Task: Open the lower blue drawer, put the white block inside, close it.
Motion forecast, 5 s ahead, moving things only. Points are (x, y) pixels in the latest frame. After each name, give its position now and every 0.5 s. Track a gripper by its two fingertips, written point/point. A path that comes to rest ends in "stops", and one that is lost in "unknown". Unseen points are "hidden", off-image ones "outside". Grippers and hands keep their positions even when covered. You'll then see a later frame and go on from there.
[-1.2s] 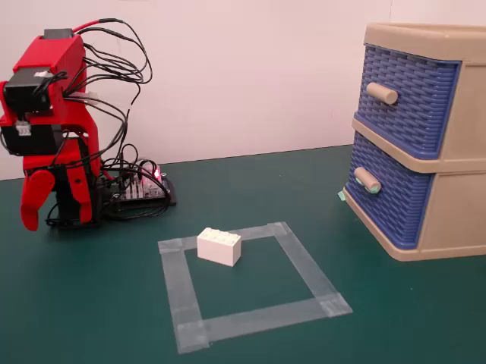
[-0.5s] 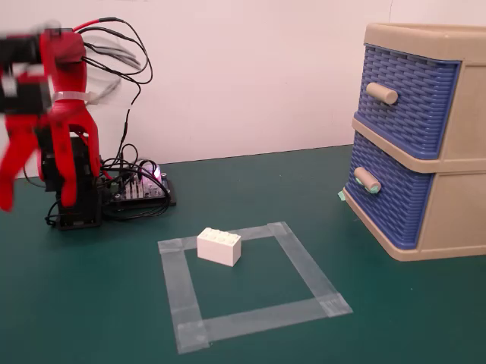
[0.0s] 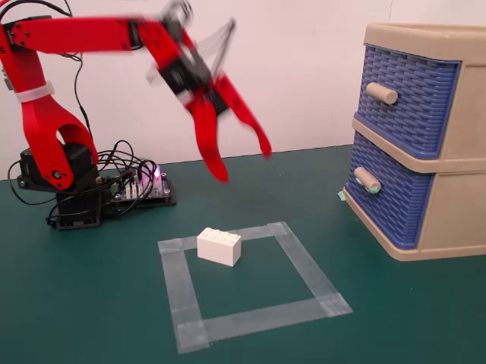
white block: (219, 246) (219, 246) (219, 246) (219, 246) (219, 246) (219, 246) (219, 246) (219, 246) (223, 240) (291, 125) hidden
blue drawer with green-marked handle: (422, 185) (422, 185) (422, 185) (422, 185) (403, 186) (379, 188) (370, 189) stops
red robot gripper: (224, 180)/(268, 155) (292, 227)/(310, 190) (328, 213)/(341, 183) (363, 199)/(372, 176) (309, 185)/(327, 160) (231, 172)/(262, 142) (204, 204)/(233, 180) (206, 243)/(229, 223) (208, 250)/(229, 230) (280, 138)/(298, 114) (282, 110)/(308, 80)

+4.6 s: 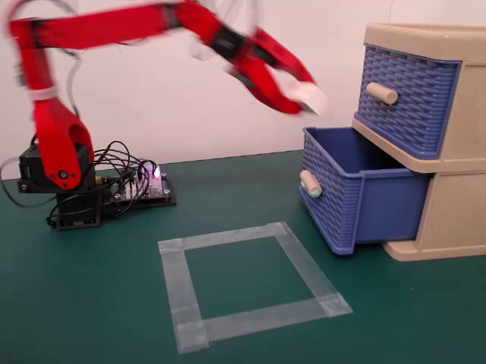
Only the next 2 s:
blue drawer with green-marked handle: (370, 189) (370, 189) (370, 189) (397, 187) (422, 185)
red robot gripper: (298, 111)/(314, 86) (279, 110)/(306, 79) (265, 148)/(301, 121) (289, 173)/(327, 148) (312, 167)/(350, 137)

